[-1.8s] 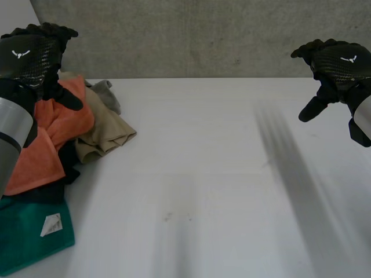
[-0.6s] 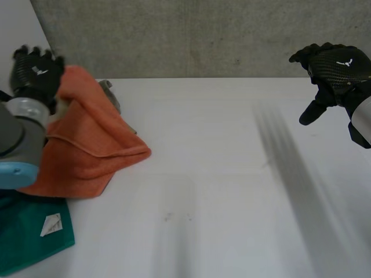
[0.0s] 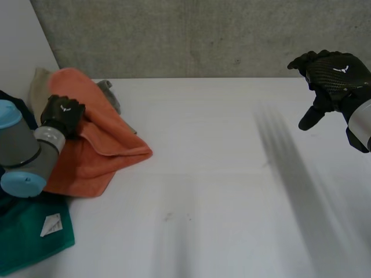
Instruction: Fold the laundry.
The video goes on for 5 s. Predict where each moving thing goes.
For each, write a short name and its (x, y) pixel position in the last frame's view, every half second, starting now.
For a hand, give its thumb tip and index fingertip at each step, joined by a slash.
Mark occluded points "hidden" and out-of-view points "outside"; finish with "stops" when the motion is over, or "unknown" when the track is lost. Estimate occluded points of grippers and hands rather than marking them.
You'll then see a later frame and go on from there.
orange towel: (85, 141) (208, 158) (218, 166) (225, 170) (213, 155) (202, 155) (216, 126) (200, 157) (194, 170) (196, 169) (173, 159)
left robot hand: (79, 134)/(84, 110) (200, 138)/(211, 108) (208, 175)/(228, 140) (213, 194)/(239, 155) (203, 133)/(224, 100) (203, 131)/(221, 104) (189, 124)/(204, 94) (172, 149)/(184, 116) (178, 179)/(194, 144) (178, 161)/(193, 133) (156, 127)/(168, 102)
right robot hand: (301, 127)/(289, 67) (308, 119)/(296, 58) (298, 173)/(282, 119) (290, 215)/(270, 166) (289, 208)/(268, 158) (208, 196)/(216, 162) (281, 86)/(272, 68) (267, 124)/(256, 80) (272, 192)/(257, 141) (267, 196)/(255, 149) (219, 189)/(211, 167)

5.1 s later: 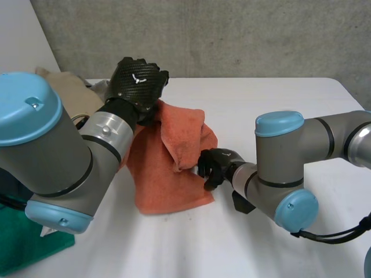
orange towel: (167, 156) (166, 152) (187, 123) (191, 59) (198, 69) (207, 143) (212, 145) (212, 146) (216, 165) (217, 163) (215, 146)
left robot hand: (151, 120)/(162, 95) (152, 115)/(162, 89) (122, 111)/(129, 88) outside outside (133, 173)/(145, 144) (124, 180)/(135, 142) (129, 174)/(140, 142) (111, 183)/(127, 157) (110, 180)/(126, 158) (120, 170)/(132, 150)
right robot hand: (208, 188)/(201, 173) (184, 204)/(183, 164) (286, 109)/(281, 90) outside outside (332, 158)/(326, 145) (349, 159)/(345, 147) (346, 161)/(343, 148) (364, 164)/(350, 151) (361, 164)/(345, 150) (344, 162)/(332, 148)

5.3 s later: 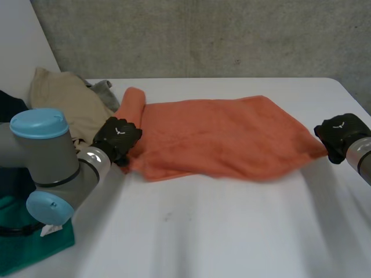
orange towel: (214, 137) (214, 141) (213, 140) (213, 140) (214, 140) (216, 140) (220, 136) (223, 120) (225, 105) (229, 108) (232, 140)
left robot hand: (125, 164)/(136, 145) (105, 186)/(116, 152) (121, 177)/(134, 140) (120, 180)/(132, 145) (117, 182)/(128, 150) (133, 167)/(144, 137) (140, 152)/(149, 131) (128, 114)/(135, 95) (116, 76)/(122, 60) (109, 83)/(116, 67) (110, 159)/(122, 141)
right robot hand: (334, 161)/(325, 147) (357, 155)/(350, 140) (359, 157)/(352, 143) (358, 158)/(351, 144) (358, 159)/(351, 144) (357, 160)/(350, 146) (356, 162)/(349, 147) outside outside outside (370, 170)/(357, 156)

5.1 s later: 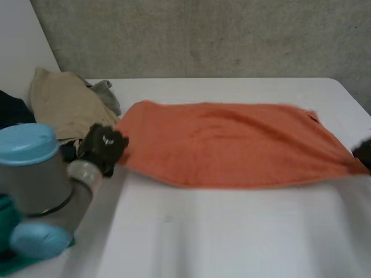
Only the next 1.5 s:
orange towel: (233, 146) (241, 172) (241, 162) (241, 159)
left robot hand: (111, 174)/(123, 155) (120, 170)/(132, 150) (133, 133)/(143, 110) (137, 120)/(146, 94)
right robot hand: (370, 170)/(357, 156) (369, 149)/(361, 137) (370, 144)/(360, 117) (370, 141)/(359, 102)

